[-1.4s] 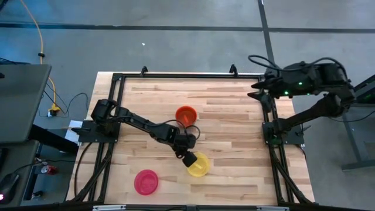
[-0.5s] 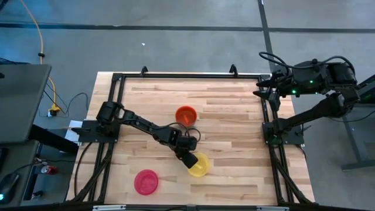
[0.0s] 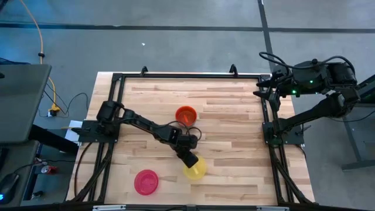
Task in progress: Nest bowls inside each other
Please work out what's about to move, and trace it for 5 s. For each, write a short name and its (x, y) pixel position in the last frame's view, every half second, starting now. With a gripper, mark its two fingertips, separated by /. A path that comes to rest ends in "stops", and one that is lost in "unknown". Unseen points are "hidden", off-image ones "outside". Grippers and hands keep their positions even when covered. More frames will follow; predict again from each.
yellow bowl: (195, 168) (191, 149) (187, 131) (184, 112) (185, 114) (186, 116) stops
robot's left gripper: (190, 161)/(191, 162) (188, 147)/(188, 147) (181, 118)/(181, 118) (178, 107)/(178, 107) (183, 108)/(183, 108) (181, 108)/(181, 108) (180, 108)/(184, 112) (171, 111)/(175, 118) (158, 134)/(158, 143) (149, 159)/(148, 168) (148, 168)/(147, 177)
robot's right gripper: (253, 93)/(256, 86) (253, 93)/(256, 86) (244, 100)/(247, 93) (242, 100)/(244, 93) (241, 100)/(244, 93) (242, 100)/(245, 93) (242, 100)/(245, 93) (242, 101)/(245, 94) (243, 103)/(245, 95) (242, 106)/(243, 97) (241, 106)/(242, 97)

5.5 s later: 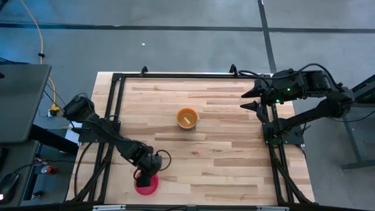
yellow bowl: (187, 118) (187, 118) (187, 118) (187, 118) (187, 118) (187, 118) (187, 118) (187, 119) (189, 123) (189, 126) (190, 131)
pink bowl: (146, 182) (148, 181) (152, 177) (168, 157) (184, 137) (186, 119) (187, 114) (188, 117) (188, 121) (189, 125) (189, 130)
orange bowl: (187, 119) (187, 119) (187, 119) (187, 119) (187, 119) (187, 119) (187, 119) (187, 120) (189, 123) (189, 127) (190, 131)
robot's left gripper: (151, 170)/(150, 177) (153, 172)/(152, 178) (155, 168)/(155, 169) (168, 158)/(168, 158) (180, 130)/(180, 130) (181, 104)/(181, 104) (182, 111)/(182, 111) (182, 110)/(182, 110) (183, 114)/(183, 114) (184, 118)/(184, 118) (184, 122)/(184, 122)

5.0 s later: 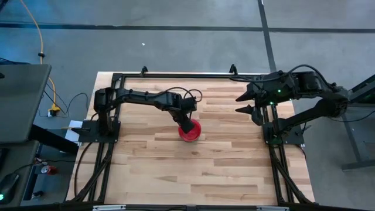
robot's left gripper: (184, 122)/(184, 122) (189, 122)/(189, 123) (188, 119)/(191, 124) (195, 115)/(196, 123) (163, 88)/(164, 96) (124, 80)/(125, 88) (109, 82)/(110, 90) (99, 80)/(101, 88) (109, 91)/(108, 100) (131, 108)/(129, 116) (136, 113)/(133, 121)
robot's right gripper: (236, 110)/(236, 101) (236, 111)/(236, 102) (236, 111)/(236, 103) (233, 107)/(234, 98) (270, 89)/(271, 82) (278, 89)/(279, 82) (278, 89)/(278, 83) (278, 89)/(278, 83) (276, 90)/(275, 84) (263, 102)/(262, 96) (261, 109)/(260, 102)

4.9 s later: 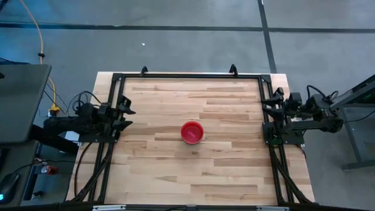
robot's left gripper: (135, 113)/(132, 121) (135, 113)/(133, 122) (135, 113)/(132, 121) (138, 120)/(135, 128) (144, 124)/(141, 132) stops
robot's right gripper: (261, 108)/(260, 102) (257, 113)/(256, 106) (241, 114)/(242, 107) (238, 121)/(238, 116) (236, 123)/(235, 119) (235, 122)/(235, 118) stops

